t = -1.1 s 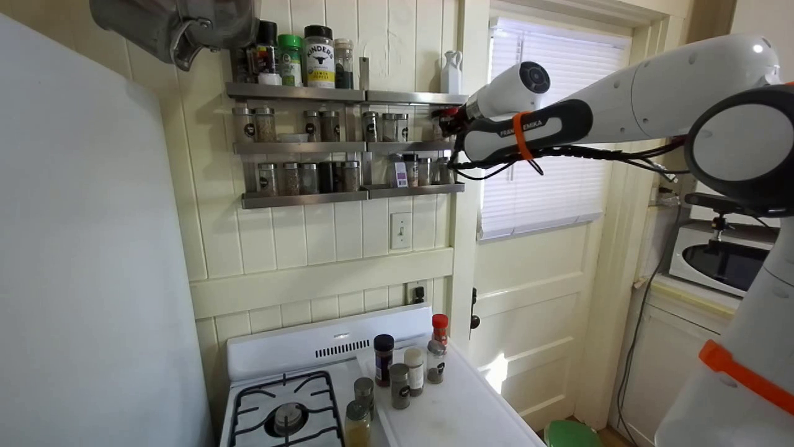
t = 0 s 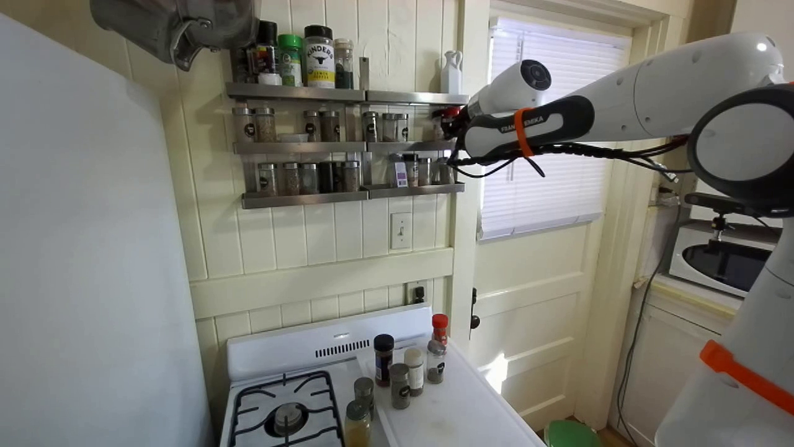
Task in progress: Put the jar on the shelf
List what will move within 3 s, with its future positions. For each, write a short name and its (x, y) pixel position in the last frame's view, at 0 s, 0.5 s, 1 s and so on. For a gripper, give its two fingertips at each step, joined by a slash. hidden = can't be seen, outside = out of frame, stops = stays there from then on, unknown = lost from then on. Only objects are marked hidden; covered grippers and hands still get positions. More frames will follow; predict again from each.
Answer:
gripper: (446, 138)/(446, 138) (446, 138)/(446, 138) (446, 138)/(446, 138) (445, 140)/(444, 140) (445, 139)/(445, 139) (447, 129)/(447, 129) (471, 122)/(453, 117)

